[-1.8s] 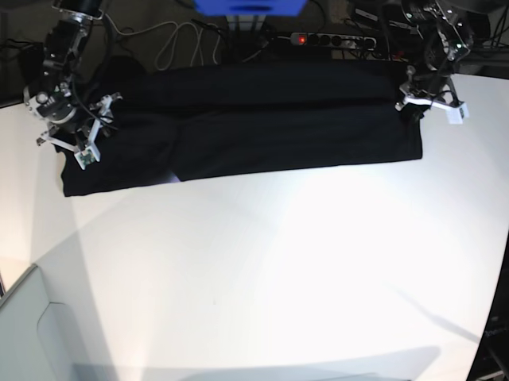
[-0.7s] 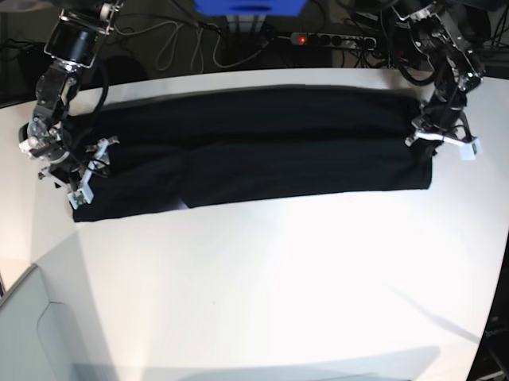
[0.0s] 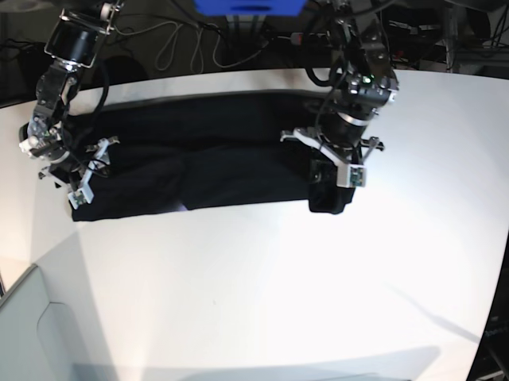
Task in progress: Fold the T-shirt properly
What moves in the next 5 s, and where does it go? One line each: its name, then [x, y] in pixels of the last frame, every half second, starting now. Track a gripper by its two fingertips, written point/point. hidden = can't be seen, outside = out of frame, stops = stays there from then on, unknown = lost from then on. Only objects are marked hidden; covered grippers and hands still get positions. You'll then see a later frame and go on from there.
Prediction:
black T-shirt with sun print: [208, 153] [233, 151] [246, 151] [235, 151] [214, 152] [201, 153] stops
robot's left gripper: [329, 181]/[325, 181] [408, 168]/[405, 169] [437, 151]/[435, 152] [420, 159]/[418, 161] [326, 168]/[323, 168] [252, 171]/[249, 170] [253, 190]/[249, 189] [236, 182]/[232, 181] [255, 212]/[228, 204] [323, 183]/[298, 180] [211, 144]/[189, 130]
robot's right gripper: [103, 176]/[82, 182] [103, 176]/[82, 182] [104, 174]/[83, 181] [104, 173]/[84, 179] [105, 172]/[85, 178] [109, 172]/[88, 179] [109, 172]/[88, 179] [109, 172]/[88, 180] [111, 174]/[90, 182] [116, 176]/[95, 184] [116, 176]/[95, 184]

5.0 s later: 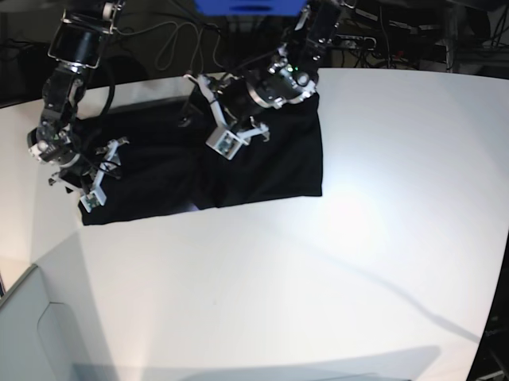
robot's left gripper: [211, 144]/[189, 130] [278, 173]/[253, 165] [251, 152]/[226, 142] [247, 140]/[208, 125] [247, 137]/[208, 123] [232, 132]/[224, 129] [215, 129]/[213, 128] [197, 136]/[196, 135] [197, 127]/[195, 126] [224, 159]/[192, 140] [338, 178]/[304, 175]
robot's right gripper: [116, 176]/[95, 184] [116, 176]/[95, 184] [116, 176]/[95, 184] [116, 176]/[95, 184] [116, 176]/[95, 185] [116, 176]/[95, 184] [116, 176]/[95, 184] [116, 177]/[95, 185] [116, 177]/[96, 186] [116, 182]/[94, 191] [99, 187]/[77, 192]

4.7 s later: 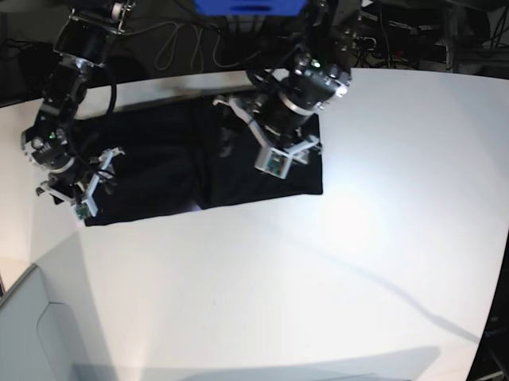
black T-shirt with sun print: [200, 155] [194, 155] [189, 156] [189, 156] [189, 156] [190, 156] [201, 155] [220, 152] [239, 150] [247, 148] [249, 148]
robot's left gripper: [269, 174]/[234, 161] [348, 175]/[315, 174] [340, 170]/[308, 169] [340, 169]/[308, 168] [340, 167]/[309, 166] [341, 163]/[309, 162] [342, 163]/[310, 162] [341, 164]/[309, 162] [341, 162]/[310, 161] [342, 161]/[310, 160] [371, 159]/[339, 161]
robot's right gripper: [104, 196]/[81, 203] [98, 183]/[76, 187] [85, 184]/[64, 185] [74, 193]/[52, 195] [81, 185]/[60, 186] [83, 182]/[69, 182] [79, 178]/[77, 179] [107, 196]/[104, 197] [236, 184]/[234, 187] [289, 166]/[287, 169] [291, 174]/[289, 176]

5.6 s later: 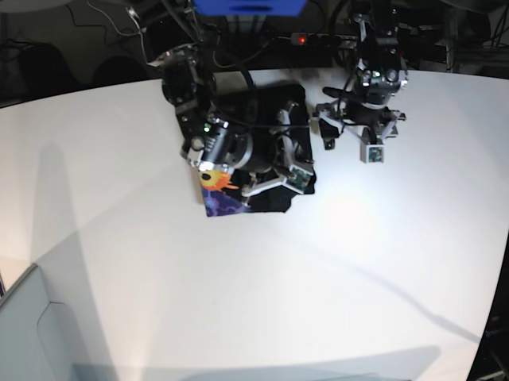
robot's left gripper: [371, 149]/[340, 152] [390, 144]/[359, 149] [429, 136]/[399, 144] [430, 136]/[401, 144] [450, 132]/[422, 143] [448, 139]/[420, 150] [421, 143]/[398, 156] [390, 136]/[370, 149] [372, 123]/[351, 133] [336, 137]/[312, 146] [309, 139]/[287, 150]
robot's right gripper: [305, 175]/[304, 178] [315, 173]/[293, 208] [241, 204]/[229, 216] [273, 160]/[272, 161] [291, 141]/[291, 143] [210, 175]/[209, 176] [171, 184]/[170, 185] [211, 202]/[210, 203] [206, 213]/[205, 214] [172, 198]/[171, 199] [169, 176]/[168, 177]

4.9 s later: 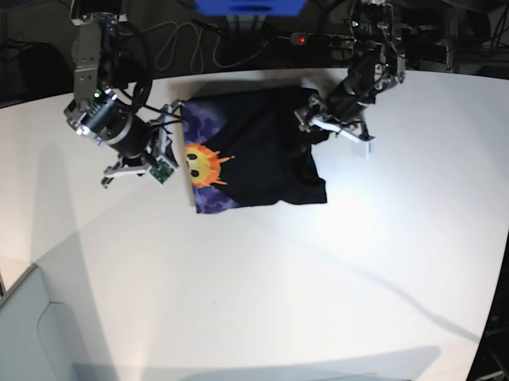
black T-shirt with sun print: [251, 149] [242, 148] [226, 153] [199, 158] [193, 155] [196, 152] [196, 152] [196, 152] [196, 151] stops
robot's left gripper: [322, 140]/[300, 151] [300, 134]/[296, 135] [276, 164]/[271, 163] [223, 205]/[221, 199] [205, 204]/[205, 190] [206, 237]/[202, 212] [340, 279]/[320, 263] [465, 170]/[444, 170] [462, 132]/[441, 133] [442, 92]/[442, 92] [397, 21]/[397, 21]
robot's right gripper: [169, 178]/[168, 179] [168, 176]/[167, 177] [134, 182]/[133, 183] [67, 159]/[66, 160] [63, 151]/[62, 151] [69, 148]/[67, 148] [123, 154]/[122, 155] [132, 150]/[131, 150] [136, 138]/[134, 138] [114, 102]/[113, 103] [127, 33]/[126, 33]

